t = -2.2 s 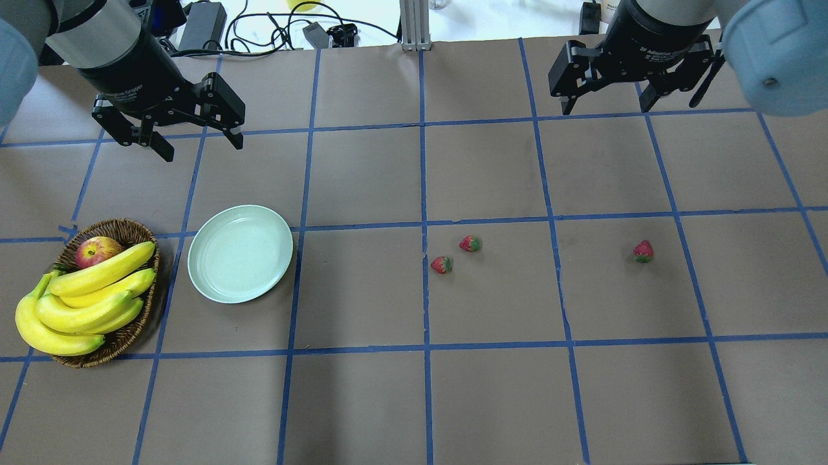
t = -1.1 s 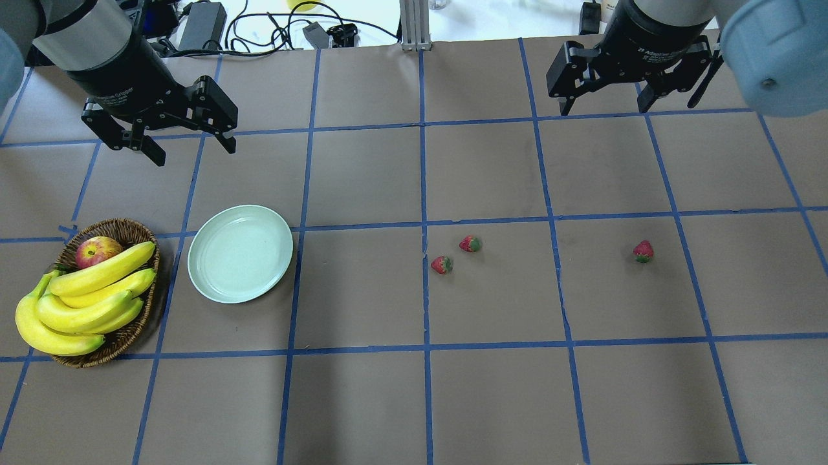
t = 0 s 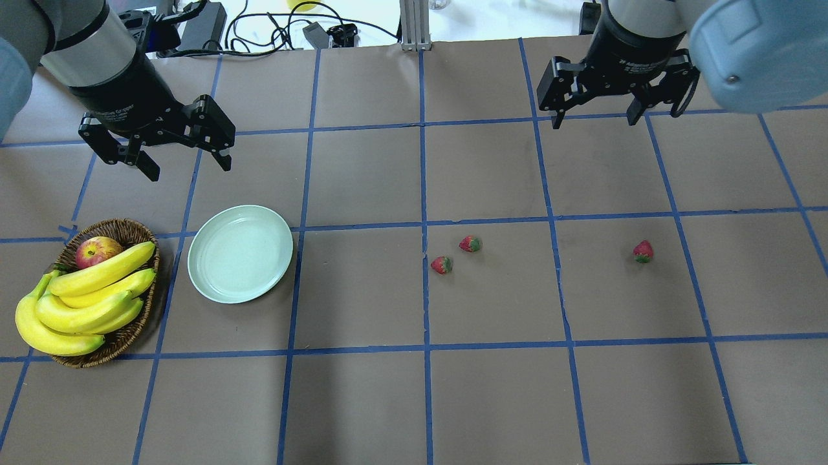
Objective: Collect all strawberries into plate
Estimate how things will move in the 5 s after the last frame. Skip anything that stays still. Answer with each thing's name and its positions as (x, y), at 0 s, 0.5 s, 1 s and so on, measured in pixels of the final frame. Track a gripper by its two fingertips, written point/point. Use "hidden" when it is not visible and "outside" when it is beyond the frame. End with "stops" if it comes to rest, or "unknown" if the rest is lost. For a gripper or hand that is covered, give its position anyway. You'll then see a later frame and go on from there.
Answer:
red strawberry: (442, 265) (442, 265) (442, 265) (442, 265) (442, 265) (442, 265) (442, 265) (440, 259) (426, 252) (391, 263) (358, 273)
robot's right gripper: (557, 122)/(627, 119) (479, 154)/(538, 150) (444, 202)/(495, 203) (432, 243)/(478, 252) (420, 244)/(464, 259) (421, 251)/(464, 265) (425, 254)/(462, 266) (435, 258)/(454, 264) (413, 237)/(429, 243) (360, 253)/(376, 260) (352, 267)/(368, 274)

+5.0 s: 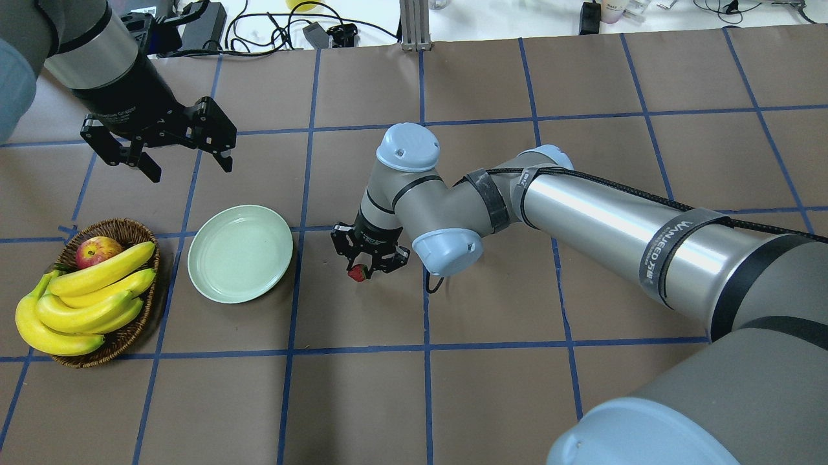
red strawberry: hidden hidden (470, 243) (470, 243) (470, 243) (470, 243) (470, 243) (441, 249) (410, 256) (384, 262) (384, 262)
robot's left gripper: (162, 177)/(228, 167) (162, 178)/(228, 168) (164, 182)/(229, 172) (165, 185)/(230, 176) (167, 190)/(232, 181) stops
robot's right gripper: (351, 266)/(368, 273) (365, 252)/(410, 266) (421, 225)/(469, 226) (458, 229)/(505, 225) (454, 237)/(499, 234) (455, 247)/(493, 245) (460, 247)/(478, 247) (402, 252)/(420, 255) (375, 259)/(398, 262) (397, 235)/(444, 235) (495, 210)/(545, 209)

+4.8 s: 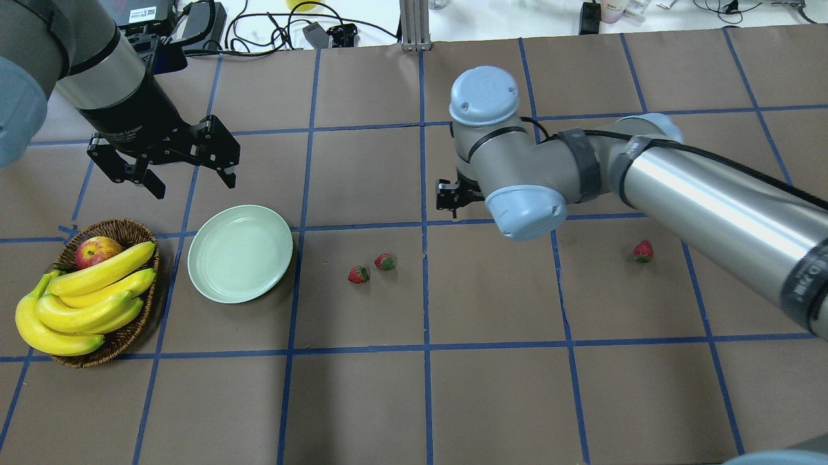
red strawberry: (643, 252) (643, 252) (643, 252) (643, 252) (643, 252) (616, 253) (528, 258) (443, 266) (397, 290) (392, 284) (392, 284)
robot's left gripper: (166, 194)/(231, 184) (168, 196)/(233, 186) (165, 185)/(230, 175) (162, 183)/(227, 173) (147, 192)/(214, 185) (152, 193)/(218, 186) (153, 191)/(220, 185) (155, 192)/(221, 186) (155, 196)/(221, 190) (158, 196)/(223, 190) (191, 185)/(250, 175)
robot's right gripper: (456, 213)/(505, 212) (561, 211)/(612, 212) (620, 231)/(669, 234) (621, 253)/(666, 255) (625, 255)/(656, 257) (629, 253)/(646, 254) (542, 242)/(558, 242) (427, 271)/(444, 272) (387, 296)/(405, 298) (381, 281)/(427, 284) (432, 211)/(485, 213)

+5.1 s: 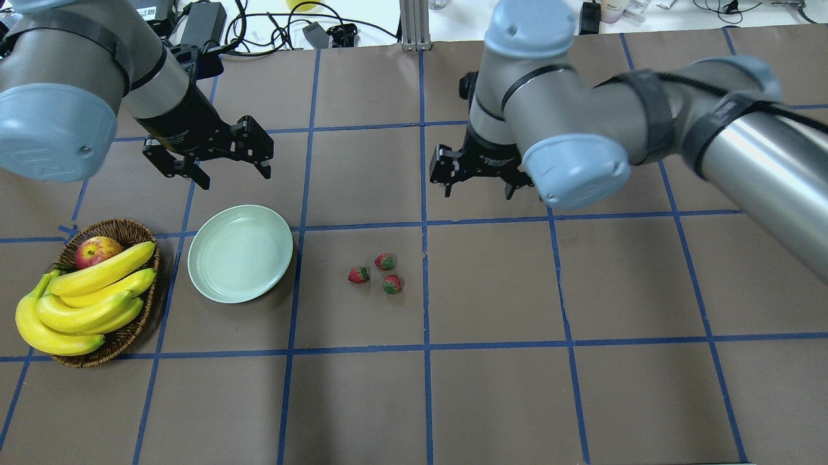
red strawberry: (384, 262) (384, 262) (384, 262) (384, 262) (384, 262) (388, 261) (367, 236) (333, 207) (265, 219) (231, 254) (203, 263)
robot's left gripper: (209, 185)/(265, 174) (283, 196)/(333, 187) (338, 232)/(384, 213) (356, 246)/(396, 223) (368, 261)/(404, 240) (374, 269)/(405, 251) (383, 249)/(397, 241) (329, 210)/(344, 203) (254, 223)/(270, 219) (232, 256)/(249, 253) (232, 241)/(276, 226)
robot's right gripper: (449, 193)/(505, 195) (511, 133)/(581, 134) (514, 121)/(587, 123) (523, 118)/(596, 113) (545, 116)/(621, 111) (538, 122)/(614, 118) (533, 128)/(609, 125) stops

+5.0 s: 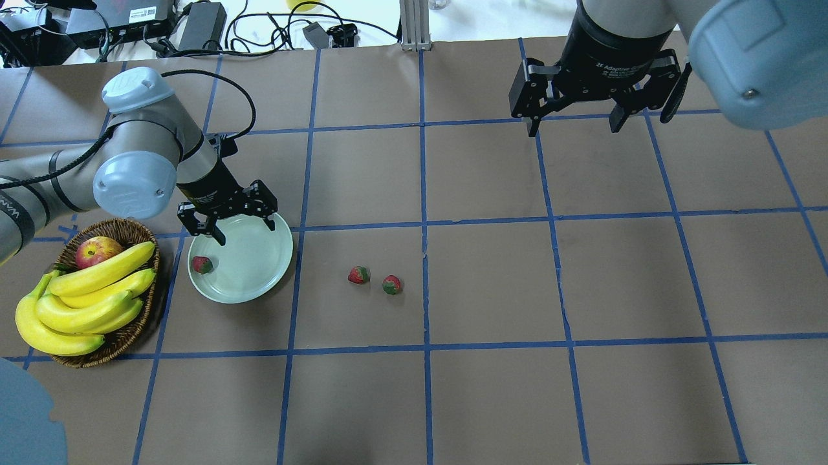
red strawberry: (358, 275) (358, 275) (358, 275) (358, 275) (354, 276) (329, 243) (284, 218) (279, 239) (274, 261) (272, 268) (270, 269)
red strawberry: (202, 265) (214, 241) hidden hidden hidden (215, 243) stops
robot's left gripper: (228, 242)/(271, 228) (302, 241)/(340, 211) (334, 278)/(366, 244) (341, 293)/(370, 263) (352, 287)/(364, 274) (333, 246)/(345, 234) (266, 224)/(282, 216) (231, 249)/(248, 243) (216, 249)/(259, 232) (271, 238)/(316, 216) (349, 256)/(395, 242)

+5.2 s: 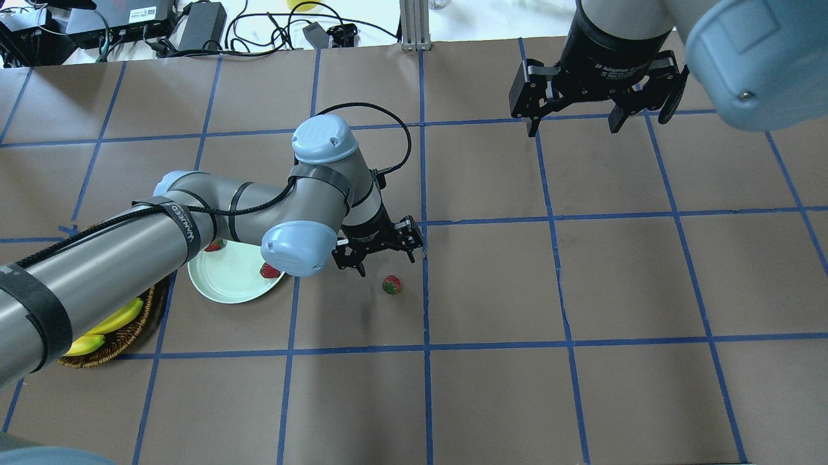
red strawberry: (392, 284) (392, 284) hidden hidden hidden hidden (215, 274) (213, 266) stops
robot's left gripper: (365, 272)/(410, 258) (372, 292)/(416, 280) (386, 296)/(402, 292) (384, 267)/(396, 263) (301, 227)/(312, 224) (221, 241)/(232, 238) (200, 247)/(230, 238) (145, 198)/(202, 182) (87, 136)/(153, 120) (121, 120)/(191, 107) (172, 123)/(241, 124)

